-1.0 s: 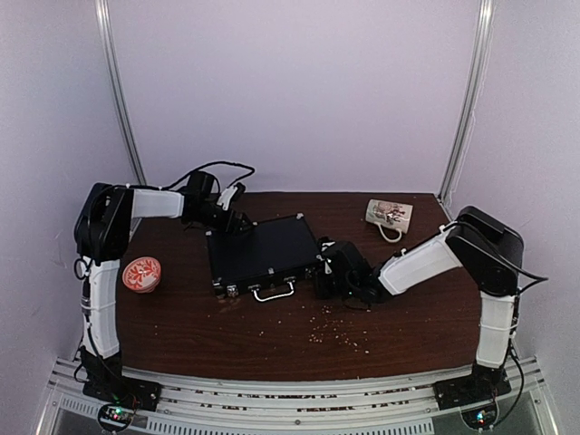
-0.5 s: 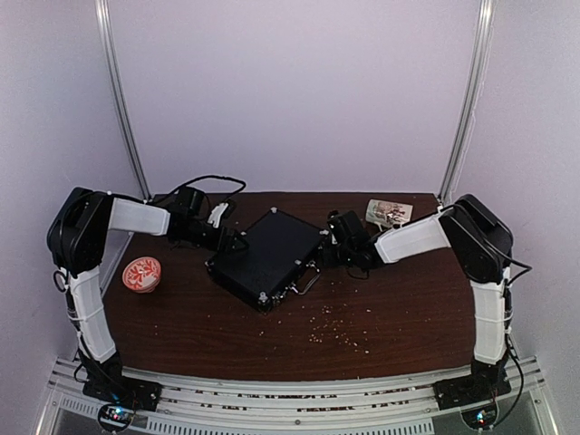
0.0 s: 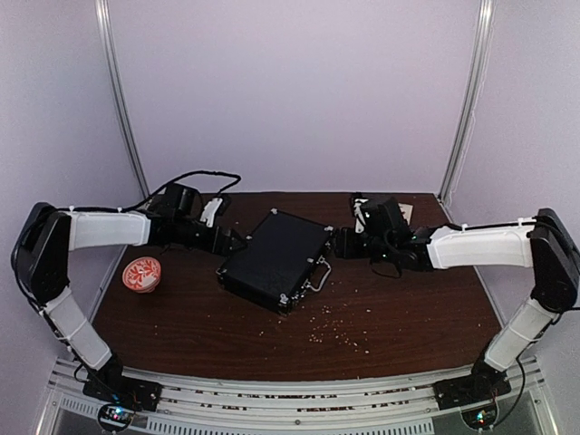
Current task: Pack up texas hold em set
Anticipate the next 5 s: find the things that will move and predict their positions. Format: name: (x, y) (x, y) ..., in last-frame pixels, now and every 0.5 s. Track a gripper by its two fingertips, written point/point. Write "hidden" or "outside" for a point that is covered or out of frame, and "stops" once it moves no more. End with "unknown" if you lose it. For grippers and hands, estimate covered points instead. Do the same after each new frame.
left gripper: (244, 247)/(246, 243) (239, 260)/(242, 256) (238, 264)/(241, 260) (238, 267)/(242, 262) (237, 266)/(240, 262) (237, 266)/(240, 262) (237, 266)/(240, 262) (235, 266)/(239, 262) (235, 266)/(238, 262) (239, 255)/(243, 249) (162, 239)/(167, 229)
right gripper: (331, 248)/(332, 239) (308, 285)/(309, 278) (301, 296)/(302, 289) (300, 301)/(299, 294) (301, 303)/(300, 297) (304, 308)/(304, 303) (297, 305)/(297, 298) (294, 303)/(294, 297) (291, 302)/(291, 296) (309, 300)/(310, 295) (399, 251)/(401, 240)

